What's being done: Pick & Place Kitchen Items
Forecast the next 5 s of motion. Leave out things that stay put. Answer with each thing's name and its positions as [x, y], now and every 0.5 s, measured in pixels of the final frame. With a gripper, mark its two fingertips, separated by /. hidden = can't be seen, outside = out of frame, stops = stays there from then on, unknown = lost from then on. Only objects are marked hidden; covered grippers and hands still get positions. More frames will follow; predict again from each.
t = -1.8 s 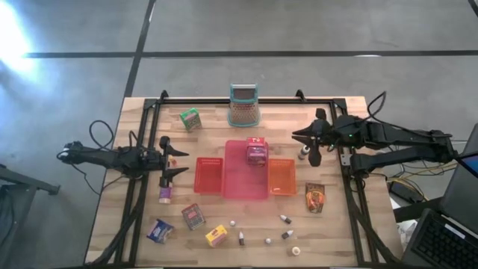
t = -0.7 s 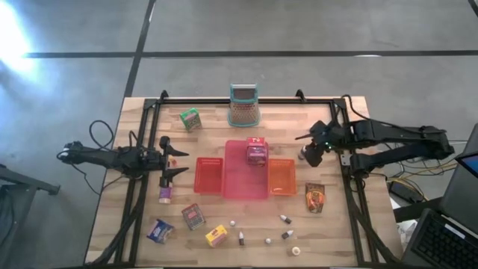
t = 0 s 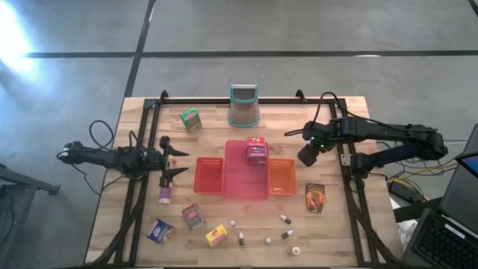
robot's right gripper: [306, 152]/[311, 147] [305, 151]/[310, 145] [305, 148]/[309, 144] [304, 149]/[309, 144] [304, 149]/[308, 145] [305, 149]/[308, 146] [306, 148]/[307, 147] [306, 148]/[307, 147] [306, 148]/[308, 146] [300, 140]/[301, 138] [293, 145]/[294, 144]

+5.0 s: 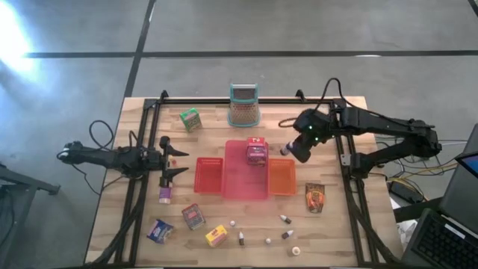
small white bottle with dark label: [287, 149] [281, 160] hidden hidden hidden hidden hidden [276, 165] stops
robot's right gripper: [293, 145]/[294, 144] [284, 162]/[285, 161] [278, 164]/[278, 162] [275, 160]/[276, 159] [273, 162]/[274, 160] [274, 163]/[275, 158] [276, 156]/[278, 152] [298, 140]/[300, 137] [304, 133]/[306, 130] [314, 153]/[316, 149] [319, 184]/[320, 179]

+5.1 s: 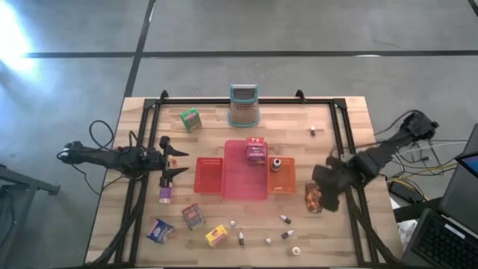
orange and brown snack pouch: [315, 197] [315, 197] [315, 197] [315, 195] [316, 194] [309, 184] [297, 173] [284, 161] [270, 159] [258, 170] [245, 180]
robot's left gripper: [190, 156]/[190, 169] [190, 156]/[190, 169] [190, 156]/[190, 169] [190, 156]/[190, 169] [190, 156]/[190, 169] [190, 156]/[190, 169] [190, 156]/[190, 169] [190, 155]/[190, 168] [183, 147]/[181, 159] [186, 151]/[182, 158] [192, 149]/[190, 155]
robot's right gripper: [318, 192]/[319, 188] [321, 210]/[322, 205] [318, 211]/[320, 203] [316, 207]/[317, 203] [317, 205]/[317, 205] [321, 192]/[321, 192] [301, 188]/[301, 187] [291, 171]/[291, 171] [271, 185]/[271, 185] [267, 200]/[267, 200] [256, 197]/[256, 197]

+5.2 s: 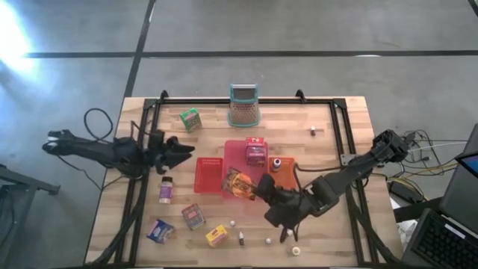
orange and brown snack pouch: [240, 185] [240, 184] [241, 183] [240, 180] [239, 179] [238, 179] [238, 180] [234, 176] [221, 162] [215, 160] [209, 158]
robot's left gripper: [200, 151]/[198, 158] [221, 155]/[223, 162] [227, 160]/[230, 166] [229, 163]/[231, 169] [231, 167]/[233, 172] [233, 170]/[233, 172] [234, 174]/[234, 174] [232, 169]/[232, 169] [217, 159]/[217, 159] [213, 157]/[213, 157] [206, 153]/[206, 153]
robot's right gripper: [254, 193]/[254, 193] [254, 194]/[254, 194] [256, 190]/[256, 190] [255, 187]/[255, 187] [252, 188]/[252, 188] [252, 186]/[252, 186] [252, 186]/[252, 186] [252, 186]/[252, 180] [269, 178]/[271, 166] [299, 155]/[303, 147] [318, 136]/[318, 135]

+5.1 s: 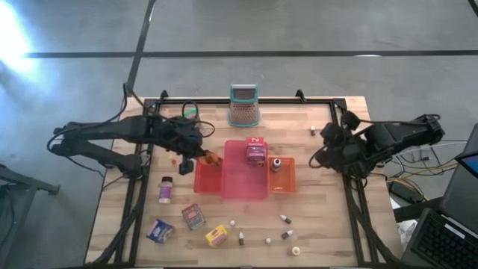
robot's left gripper: [206, 153]/[206, 153] [207, 154]/[207, 154] [208, 154]/[208, 154] [210, 157]/[210, 157] [208, 161]/[208, 161] [210, 158]/[210, 162] [205, 153]/[205, 160] [204, 144]/[205, 150] [190, 117]/[194, 122] [176, 103]/[181, 108] [175, 108]/[180, 113]

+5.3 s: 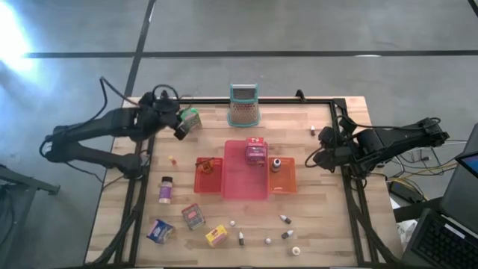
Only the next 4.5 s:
robot's left gripper: [176, 104]/[182, 109] [180, 99]/[187, 106] [179, 104]/[185, 113] [181, 105]/[188, 115] [184, 109]/[189, 120] [183, 109]/[189, 120] [186, 113]/[192, 124] [187, 114]/[191, 123] [186, 116]/[189, 121] [184, 116]/[187, 122]

